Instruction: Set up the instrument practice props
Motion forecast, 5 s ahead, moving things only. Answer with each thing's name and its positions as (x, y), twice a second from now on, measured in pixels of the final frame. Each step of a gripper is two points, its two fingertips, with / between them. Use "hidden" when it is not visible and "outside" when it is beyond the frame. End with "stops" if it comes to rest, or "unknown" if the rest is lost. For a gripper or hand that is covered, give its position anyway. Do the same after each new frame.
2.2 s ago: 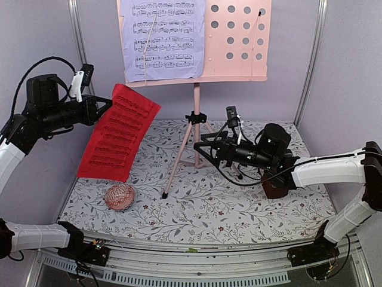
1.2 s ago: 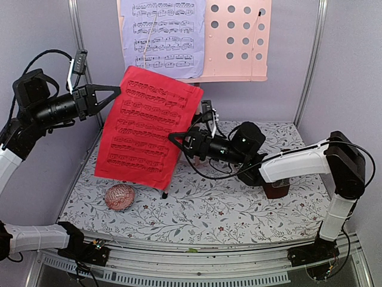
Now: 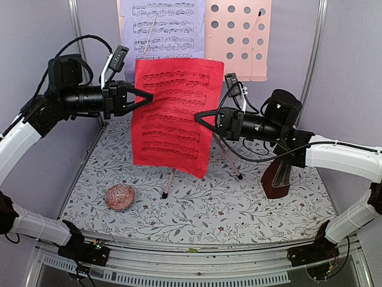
red sheet music page: (176, 115) (190, 107) (204, 89) (210, 72) (213, 47) (211, 40) (211, 36) (213, 36) (217, 36) (225, 36) (232, 36)
robot's left gripper: (152, 96)/(152, 98) (159, 74)/(161, 78) (171, 80)/(174, 84) (180, 70)/(180, 70) (183, 20)/(183, 20) (182, 14)/(182, 14) (187, 19)/(187, 19) (188, 20)/(188, 20) (191, 19)/(191, 19) (200, 18)/(200, 18) (209, 21)/(209, 21)
robot's right gripper: (195, 117)/(195, 117) (212, 108)/(212, 108) (227, 91)/(227, 91) (238, 77)/(238, 77) (255, 40)/(262, 42) (258, 41)/(263, 45) (253, 41)/(254, 44) (251, 42)/(252, 43) stops

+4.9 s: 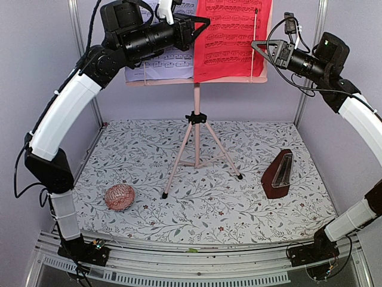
robot's left gripper: (208, 22)/(208, 22) (209, 19)/(210, 19) (216, 25)/(217, 25) (214, 25)/(218, 27) (210, 23)/(218, 25) (191, 10)/(206, 13) (165, 36)/(183, 41) (133, 96)/(149, 103) (153, 156)/(174, 162) (159, 172)/(180, 176) (161, 166)/(180, 168)
robot's right gripper: (252, 45)/(252, 45) (251, 45)/(251, 45) (251, 45)/(251, 45) (251, 45)/(251, 45) (250, 48)/(251, 49) (256, 51)/(257, 52) (262, 70)/(265, 70) (244, 127)/(253, 125) (223, 153)/(238, 152) (219, 165)/(236, 165) (218, 151)/(234, 152)

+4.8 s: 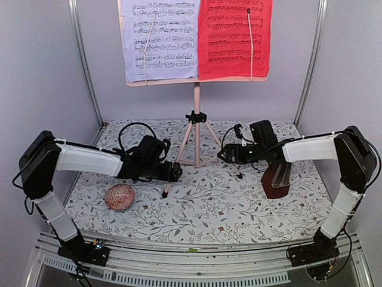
red sheet music page: (235, 38) (229, 34) (225, 31) stops
pink tripod music stand: (196, 84) (196, 76) (195, 70) stops
lavender sheet music page: (163, 38) (163, 34) (165, 31) stops
brown wooden metronome: (278, 175) (278, 175) (278, 175) (278, 175) (278, 175) (273, 176) (262, 177) (250, 178) (238, 179) (226, 179) (219, 179)
robot's left gripper: (161, 170)/(181, 172) (162, 156)/(180, 157) (163, 145)/(181, 145) (161, 140)/(179, 140) (158, 145)/(176, 145) (170, 152)/(189, 155) (168, 152)/(188, 155) (164, 154)/(183, 157) (164, 155)/(183, 158) (164, 159)/(183, 161) (167, 165)/(187, 166)
robot's right gripper: (219, 155)/(236, 156) (216, 142)/(231, 143) (214, 129)/(228, 131) (215, 124)/(230, 126) (225, 122)/(243, 124) (260, 128)/(281, 132) (273, 156)/(294, 159) (270, 161)/(283, 162) (218, 163)/(235, 163) (207, 152)/(231, 151) (248, 165)/(260, 166)

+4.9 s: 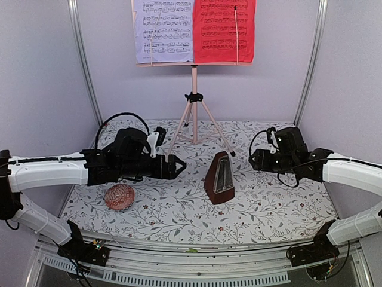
brown wooden metronome: (220, 179) (215, 180) (198, 180) (194, 179) (195, 178) (194, 172) (192, 160) (195, 137) (196, 123) (195, 120) (194, 120)
robot's left gripper: (166, 164)/(186, 166) (170, 173)/(190, 174) (171, 175)/(191, 180) (180, 168)/(199, 178) (189, 163)/(205, 172) (193, 160)/(206, 169) (190, 141)/(203, 153) (193, 115)/(206, 134) (192, 101)/(208, 120) (189, 98)/(206, 116) (189, 97)/(206, 116)
robot's right gripper: (248, 159)/(263, 161) (232, 182)/(241, 182) (204, 190)/(214, 189) (222, 181)/(236, 180) (224, 178)/(238, 176) (222, 178)/(237, 174) (224, 173)/(237, 163) (219, 160)/(234, 144) (210, 151)/(224, 137) (207, 140)/(221, 129) (209, 137)/(219, 129)

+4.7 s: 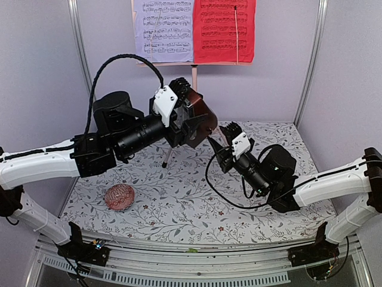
brown wooden metronome: (195, 120) (194, 120) (194, 120) (194, 119) (194, 119) (194, 119) (195, 118) (195, 120) (194, 126) (194, 131) (196, 133)
robot's left gripper: (189, 96)/(206, 115) (189, 97)/(206, 116) (189, 97)/(206, 115) (189, 97)/(205, 115) (189, 97)/(206, 115) (189, 97)/(206, 114) (189, 96)/(206, 114) (189, 97)/(206, 115) (186, 103)/(203, 119) (183, 114)/(201, 128) (183, 119)/(201, 133)
robot's right gripper: (207, 138)/(219, 129) (209, 137)/(218, 130) (209, 136)/(212, 134) (209, 136)/(211, 134) (208, 135)/(212, 133) (210, 135)/(216, 131) (211, 134)/(215, 131) (209, 133)/(212, 132) (210, 135)/(210, 135) (213, 139)/(213, 139) (215, 138)/(215, 138)

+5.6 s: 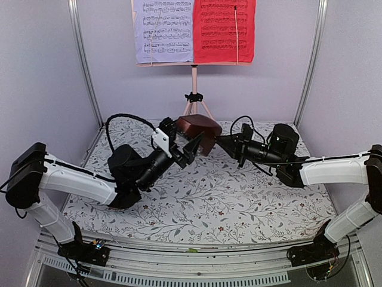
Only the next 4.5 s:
brown wooden metronome: (198, 132) (197, 133) (195, 161) (197, 177) (199, 181) (200, 182) stops
robot's left gripper: (185, 118)/(203, 132) (186, 112)/(203, 123) (189, 144)/(206, 148) (191, 160)/(207, 164) (193, 165)/(209, 169) (191, 163)/(216, 168) (178, 162)/(193, 165) (179, 168)/(179, 168) (189, 179)/(189, 179) (197, 187)/(197, 187)
robot's right gripper: (217, 138)/(217, 139) (221, 149)/(226, 157) (228, 153)/(239, 155) (231, 157)/(244, 158) (231, 158)/(244, 159) (232, 160)/(245, 160) (230, 165)/(239, 166) (220, 174)/(222, 174) (211, 169)/(213, 169) (205, 159)/(214, 158)

